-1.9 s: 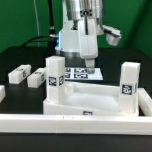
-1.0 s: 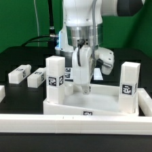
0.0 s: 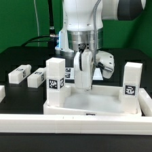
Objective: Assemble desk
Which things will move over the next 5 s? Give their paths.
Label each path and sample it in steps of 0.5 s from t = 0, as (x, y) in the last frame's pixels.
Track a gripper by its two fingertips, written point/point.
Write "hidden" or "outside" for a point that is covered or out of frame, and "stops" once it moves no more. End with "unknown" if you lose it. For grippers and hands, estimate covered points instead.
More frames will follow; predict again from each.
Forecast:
white desk top with legs: (93, 98) (93, 98) (92, 96) (93, 94) (92, 90) (92, 88) (97, 87) (105, 87) (103, 87) (97, 86) (91, 86)
gripper: (89, 89)/(89, 90) (89, 89)/(89, 90) (81, 85)/(81, 86) (79, 86)/(79, 87) (69, 86)/(70, 87) (66, 86)/(68, 87) (67, 87)/(69, 87) (74, 92)/(76, 92) (74, 93)/(76, 92) (73, 95)/(75, 94) (73, 96)/(75, 96)

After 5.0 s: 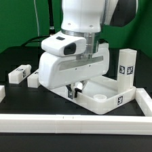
white desk top with legs: (91, 86) (87, 86) (87, 87) (88, 88) (86, 90) (93, 92) (96, 93) (98, 94) stops
gripper: (73, 96)/(75, 96) (80, 99)/(81, 98) (82, 101)/(83, 100) (93, 106)/(93, 105) (93, 107)/(93, 105) (103, 110)/(102, 109) (109, 111)/(109, 110) (110, 103)/(107, 92) (95, 82)/(95, 73) (91, 83)/(94, 74) (67, 79)/(86, 74)

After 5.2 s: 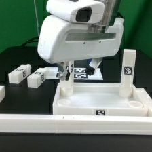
gripper: (66, 79)/(88, 75) (37, 74)/(67, 71) (17, 74)/(47, 71) (8, 74)/(35, 71) (7, 73)/(34, 71) (11, 76)/(34, 76) (15, 76)/(37, 75) (17, 78)/(39, 77) (16, 78)/(37, 77) (21, 78)/(41, 78) (22, 81)/(42, 81)

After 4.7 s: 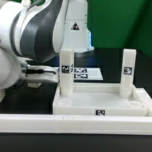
white desk top with legs: (98, 94) (98, 94) (98, 94) (99, 95) (99, 98) stops
white desk leg: (38, 77) (38, 77) (37, 77) (34, 75) (31, 72) (26, 70) (21, 65) (17, 64) (16, 65) (25, 66) (41, 66)
gripper: (21, 80)/(41, 80) (22, 81)/(42, 81) (28, 82)/(37, 82) (26, 80)/(35, 80) (24, 76)/(33, 75) (16, 72)/(27, 72) (11, 62)/(22, 61) (7, 54)/(19, 54) (2, 54)/(14, 54) (24, 47)/(38, 47) (34, 44)/(48, 44)

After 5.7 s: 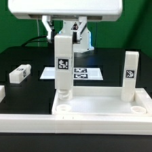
white desk leg: (64, 66) (92, 68) (114, 70) (135, 71) (145, 74) (150, 76) (147, 77) (145, 78) (144, 79) (143, 80) (144, 83)
gripper: (55, 42)/(71, 42) (88, 45)/(104, 45) (91, 46)/(106, 45) (127, 49)/(143, 48) (140, 52)/outside (149, 54)/outside (143, 55)/outside (144, 55)/outside (141, 55)/outside (141, 57)/outside (143, 61)/outside

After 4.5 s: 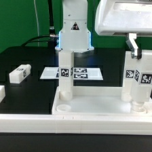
white desk leg: (143, 80) (144, 83) (144, 86) (143, 88) (143, 88) (143, 88) (143, 88) (143, 88) (142, 88) stops
gripper: (141, 57)/outside (143, 61)/outside (142, 64)/outside (142, 67)/outside (134, 66)/outside (131, 53)/outside (129, 58)/outside (130, 61)/outside (130, 67)/outside (137, 68)/(151, 68) (137, 68)/(151, 69)

